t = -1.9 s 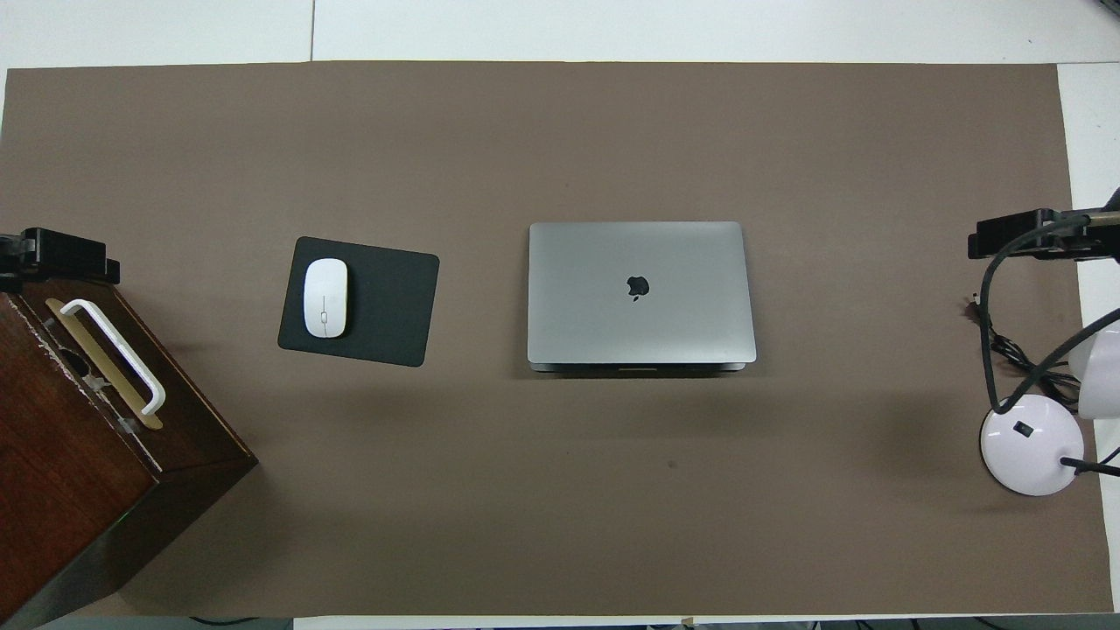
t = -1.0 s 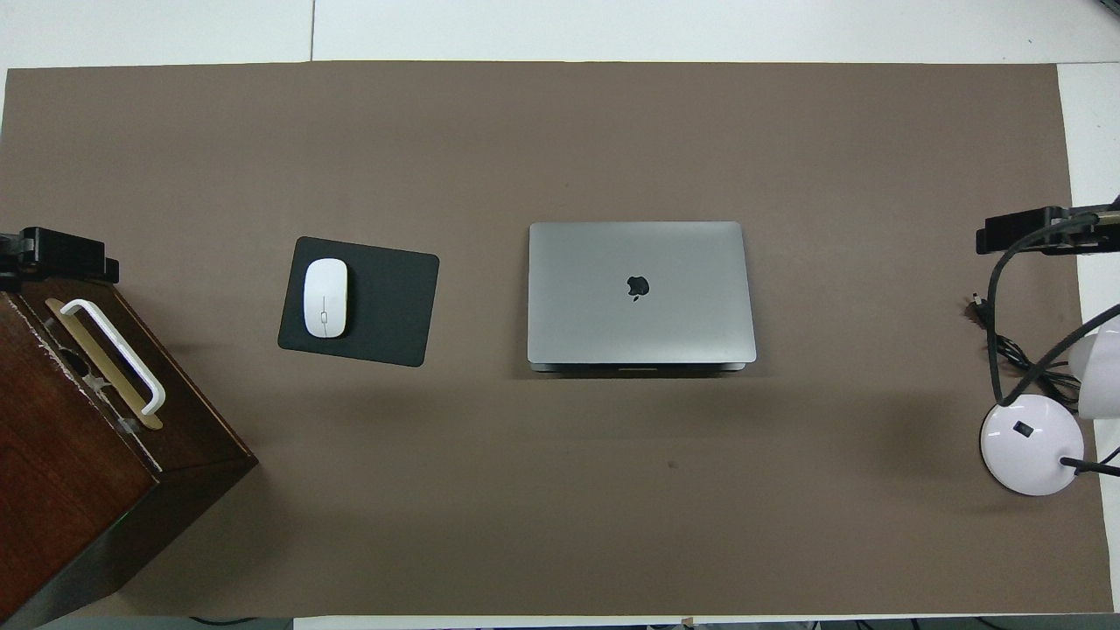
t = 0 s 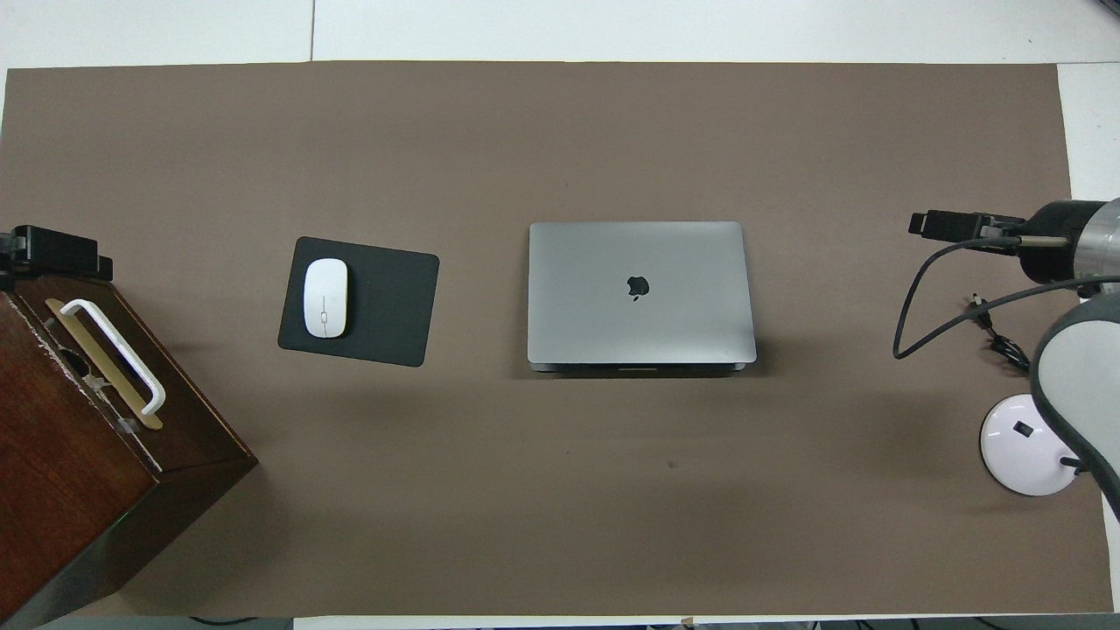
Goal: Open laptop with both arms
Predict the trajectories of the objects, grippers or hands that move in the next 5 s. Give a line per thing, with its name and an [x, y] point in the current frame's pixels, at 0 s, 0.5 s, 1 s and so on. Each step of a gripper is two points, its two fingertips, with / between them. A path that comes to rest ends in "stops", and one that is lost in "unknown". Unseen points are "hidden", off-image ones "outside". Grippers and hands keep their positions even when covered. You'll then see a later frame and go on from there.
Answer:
robot's left gripper: [101, 268]/[9, 278] [90, 271]/[35, 278] [65, 271]/[64, 271] [86, 268]/[85, 268] [170, 269]/[170, 269] [265, 288]/[264, 288] [370, 317]/[370, 317] [432, 347]/[431, 347] [490, 370]/[490, 369] [510, 376]/[510, 375] [524, 383]/[523, 383]
robot's right gripper: [983, 232]/[916, 221] [957, 242]/[900, 223] [898, 253]/[856, 224] [799, 281]/[767, 246] [749, 312]/[731, 267] [738, 340]/[720, 297] [744, 365]/[709, 332] [761, 381]/[723, 353] [785, 409]/[744, 387] [775, 424]/[738, 400] [749, 432]/[723, 398]

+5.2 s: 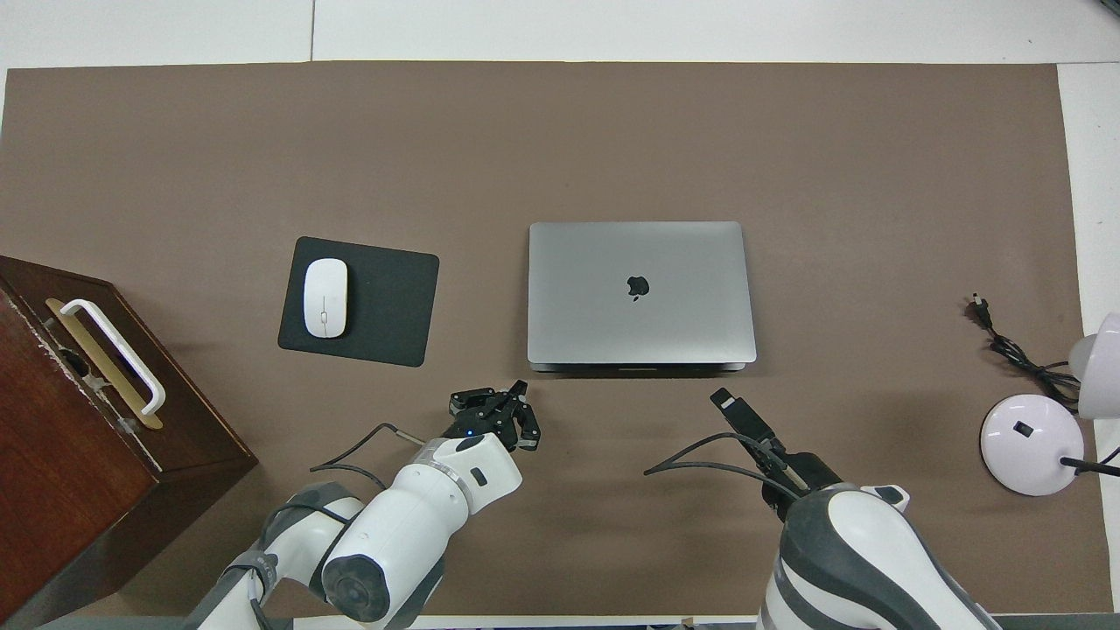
robot's left gripper: [524, 384]/[523, 384] [527, 373]/[526, 373] [535, 361]/[534, 361] [539, 355]/[539, 354] stops
robot's right gripper: [741, 431]/[716, 395] [723, 420]/[697, 382] [703, 396]/[677, 357] [691, 377]/[664, 338] [691, 363]/[665, 323] [684, 353]/[659, 313] [663, 322]/[638, 279] [645, 292]/[621, 249] [634, 251]/[613, 205] [647, 212]/[633, 162] [667, 196]/[658, 143]

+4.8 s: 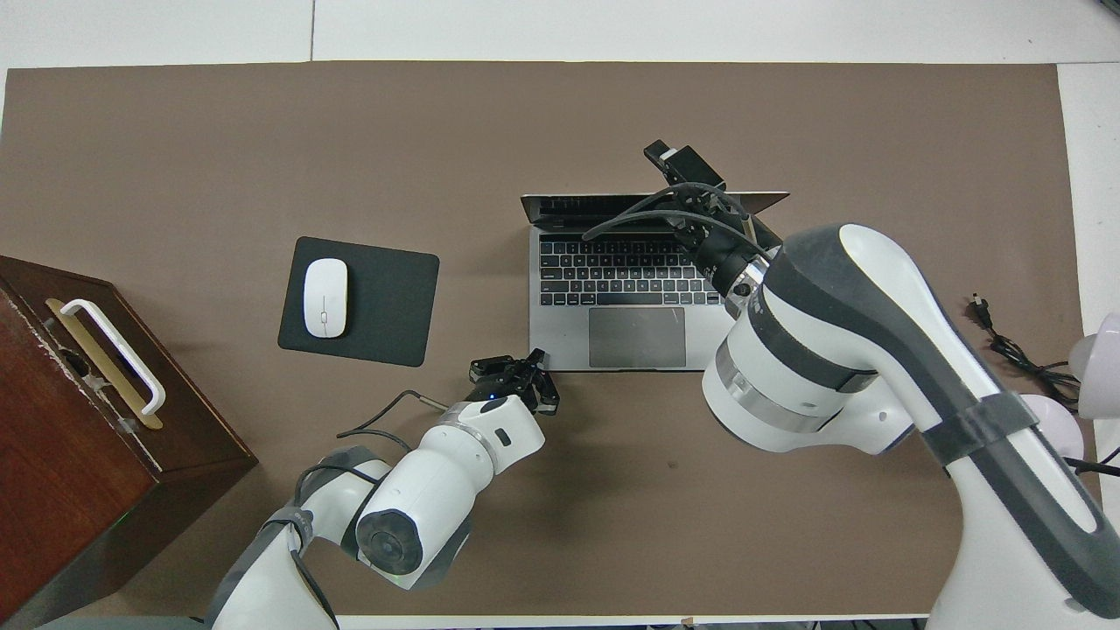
robot's left gripper: [541, 352]/[540, 352] [541, 352]/[540, 352] [540, 352]/[540, 352] [540, 352]/[540, 352] [540, 352]/[540, 352] [540, 352]/[540, 352] [540, 352]/[540, 352] [540, 351]/[539, 351] [541, 342]/[541, 342] [541, 321]/[541, 320] [531, 297]/[530, 297]
robot's right gripper: [661, 200]/[651, 148] [667, 196]/[657, 145] [676, 178]/[668, 126] [677, 174]/[666, 122] [671, 175]/[653, 126] [687, 217]/[662, 174] [714, 235]/[684, 198] [742, 207]/[709, 173] [752, 197]/[721, 162] [773, 148]/[739, 118] [886, 86]/[852, 71]

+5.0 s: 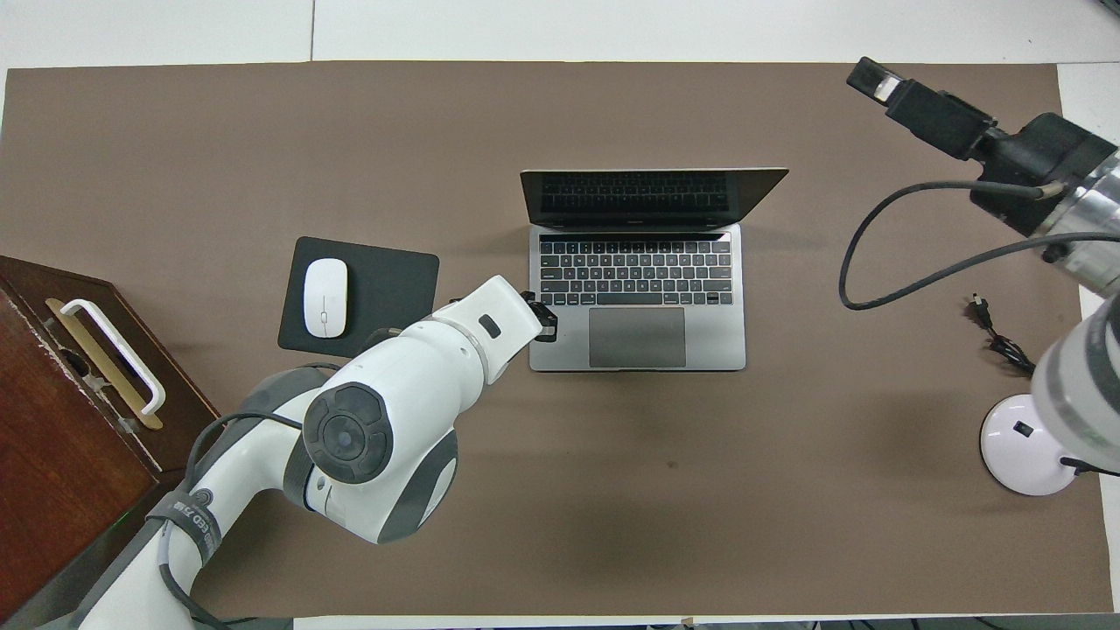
robot's left gripper: [530, 296]/[530, 296] [508, 290]/[508, 290] [449, 293]/[448, 293] [389, 318]/[388, 318] [352, 331]/[309, 326] [287, 336]/[203, 324] [189, 332]/[101, 333] [106, 319]/[16, 332] [74, 296]/outside [72, 283]/outside [97, 298]/[2, 310]
robot's right gripper: [894, 85]/[860, 70] [1018, 76]/[992, 67] outside/[1116, 123] outside outside/[1093, 197] outside/[1080, 248] outside/[1032, 291] [1085, 300]/[990, 295] [1047, 292]/[952, 291] [1048, 271]/[953, 271] [1038, 279]/[944, 279]

